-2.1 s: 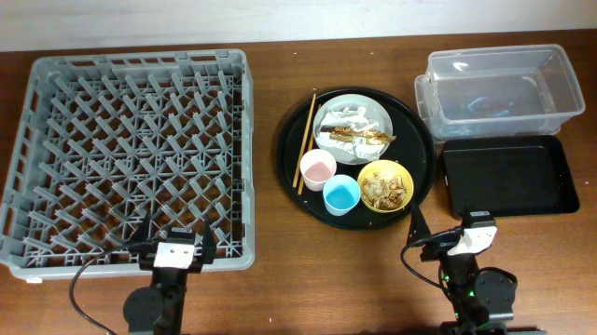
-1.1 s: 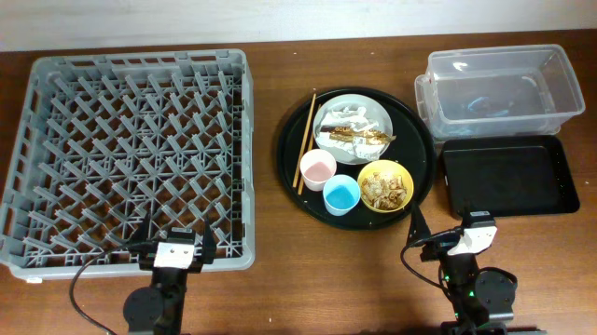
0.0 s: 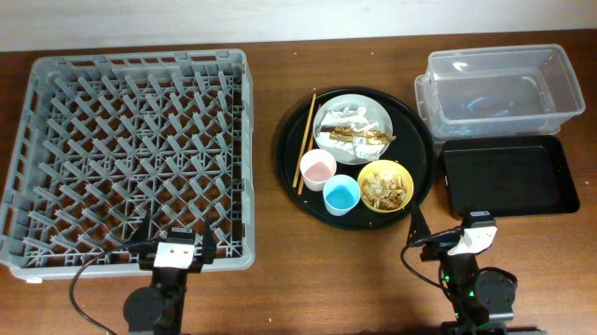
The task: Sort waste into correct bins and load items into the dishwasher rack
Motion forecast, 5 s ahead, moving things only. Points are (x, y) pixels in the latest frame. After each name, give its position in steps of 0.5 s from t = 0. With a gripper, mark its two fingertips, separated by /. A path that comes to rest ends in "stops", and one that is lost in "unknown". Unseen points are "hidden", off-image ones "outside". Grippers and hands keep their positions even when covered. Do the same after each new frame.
robot's left gripper: (151, 211)/(203, 215) (151, 211)/(203, 215) (156, 210)/(208, 215) (162, 206)/(215, 214) (147, 192)/(205, 201) (146, 155)/(202, 164) (159, 129)/(209, 136) (166, 120)/(213, 124) stops
robot's right gripper: (415, 205)/(462, 201) (415, 205)/(462, 201) (416, 202)/(464, 198) (416, 199)/(466, 189) (428, 199)/(485, 187) (426, 171)/(482, 159) (401, 135)/(447, 129) (360, 107)/(396, 118) (358, 97)/(386, 122) (344, 117)/(368, 143) (356, 132)/(356, 132)

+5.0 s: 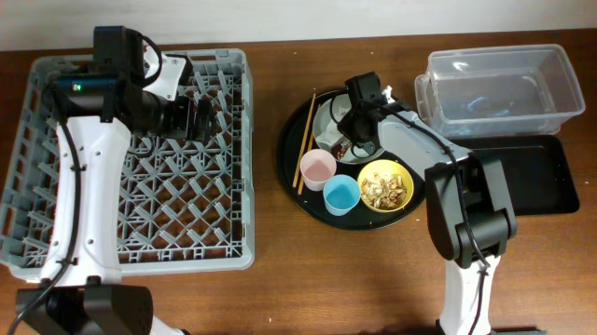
crumpled white napkin: (345, 131) (399, 74) (496, 65) (473, 98) stops
gold and brown wrapper: (353, 140) (412, 96) (489, 84) (484, 103) hidden hidden hidden (483, 105) stops
yellow bowl: (385, 186) (385, 186) (385, 186) (385, 186) (385, 186) (385, 186) (385, 186) (385, 186) (392, 176) (400, 164) (441, 145)
food scraps: (383, 191) (383, 191) (383, 191) (383, 191) (383, 191) (383, 191) (383, 191) (383, 191) (391, 180) (399, 168) (444, 150)
robot's right gripper: (356, 132)/(356, 132) (421, 70)/(421, 70) (508, 67)/(508, 68) (475, 48)/(499, 68) (391, 114)/(422, 124) (361, 160)/(384, 164) (360, 172)/(377, 174) (356, 171)/(374, 173) (361, 180)/(371, 181) (375, 180)/(376, 180) (425, 134)/(425, 134)

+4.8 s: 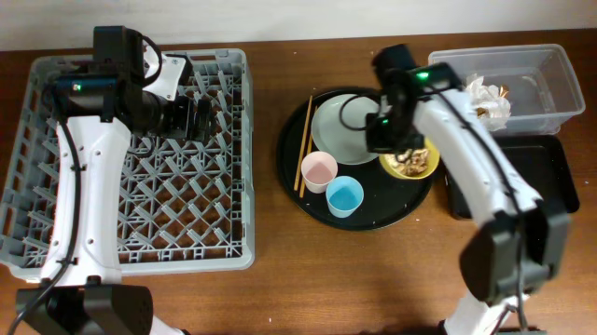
yellow bowl: (409, 154) (476, 139) (492, 153) (501, 152) (508, 152) (496, 146) (480, 139) (411, 154) (398, 178) (398, 183) (398, 183)
food scraps: (409, 159) (484, 150) (497, 184) (494, 187) stops
robot's right gripper: (384, 149)/(384, 149) (470, 124)/(470, 124) (498, 151)/(498, 151) (506, 149)/(506, 149) (517, 151)/(517, 151) (502, 150)/(502, 150) (495, 143)/(495, 143) (395, 148)/(395, 148) (370, 185)/(379, 186) (367, 159)/(385, 161) (354, 180)/(369, 179)

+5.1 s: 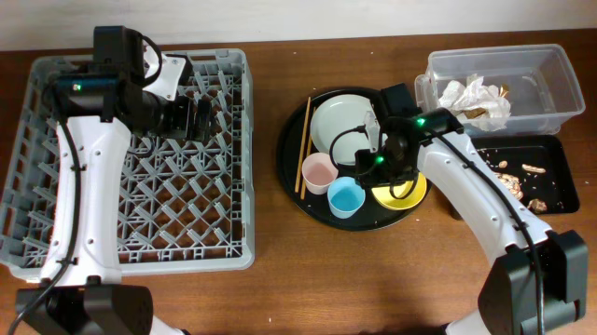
blue cup: (346, 197) (346, 197) (346, 198) (344, 200) (339, 184) (317, 145) (303, 120) (304, 119) (297, 118) (262, 122) (222, 153)
robot's left gripper: (166, 121)/(213, 125) (166, 122)/(213, 126) (166, 122)/(213, 126) (166, 122)/(213, 126) (177, 117)/(222, 121) (233, 107)/(258, 108) (301, 122)/(297, 119) (314, 128)/(310, 127) (314, 129)/(312, 128) (242, 144)/(259, 142) (186, 174)/(212, 174)
robot's right gripper: (357, 181)/(372, 180) (360, 184)/(372, 184) (359, 194)/(368, 193) (362, 201)/(362, 201) (356, 181)/(356, 181) (336, 132)/(336, 132) (312, 120)/(312, 119) (312, 104)/(312, 104) (315, 107)/(317, 104) (372, 111)/(383, 112) (368, 126)/(384, 126)

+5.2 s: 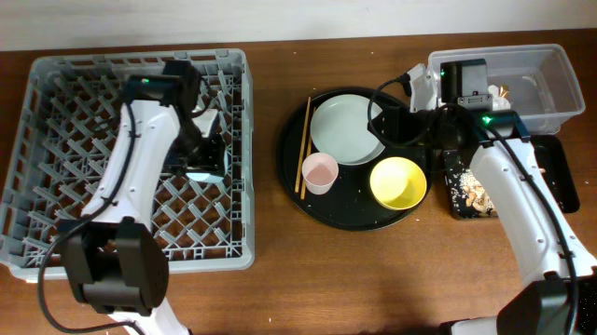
blue cup: (206, 166) (216, 173) (215, 180) (218, 186) stops
pink cup: (320, 172) (320, 172) (320, 172) (320, 172) (320, 172) (320, 172) (320, 172) (321, 163) (323, 148) (309, 121) (301, 116)
robot's left gripper: (197, 174)/(222, 175) (207, 182)/(232, 185) (202, 186)/(227, 189) (192, 183)/(236, 188) (223, 150)/(268, 154) (206, 149)/(251, 145) (206, 149)/(251, 145) (206, 149)/(251, 145) (236, 148)/(276, 142) (288, 130)/(302, 120) (303, 133)/(311, 127)
robot's right gripper: (369, 126)/(386, 127) (371, 128)/(387, 129) (371, 129)/(388, 130) (371, 130)/(388, 130) (348, 144)/(364, 144) (336, 162)/(342, 163) (332, 165)/(341, 165) (337, 170)/(338, 170) (343, 146)/(343, 146) (331, 115)/(331, 115) (311, 114)/(311, 114)

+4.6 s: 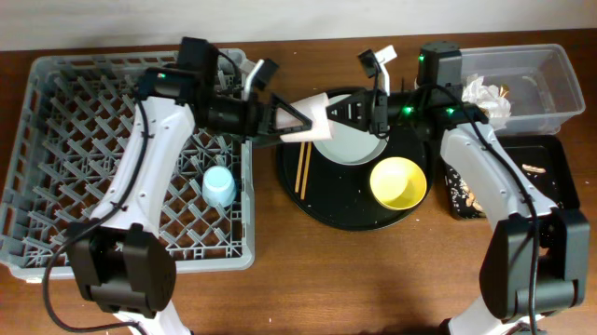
pink cup: (305, 118) (299, 115) (293, 115) (266, 118) (227, 124) (206, 129) (219, 142) (220, 146) (219, 146) (219, 146) hidden
robot's left gripper: (297, 133)/(310, 124) (303, 131)/(311, 126) (285, 122)/(293, 114) (284, 116)/(289, 112) (202, 127)/(226, 126) (194, 132)/(219, 134) (195, 132)/(231, 135) (194, 119)/(234, 122) (228, 119)/(268, 127) (254, 116)/(295, 124) (258, 120)/(298, 125)
robot's right gripper: (325, 113)/(325, 113) (311, 113)/(311, 113) (306, 115)/(306, 115) (304, 116)/(309, 113) (333, 137)/(353, 141) (341, 143)/(365, 146) (342, 142)/(365, 146) (344, 143)/(364, 145) (380, 136)/(407, 137) (387, 110)/(416, 113) (380, 116)/(405, 119)

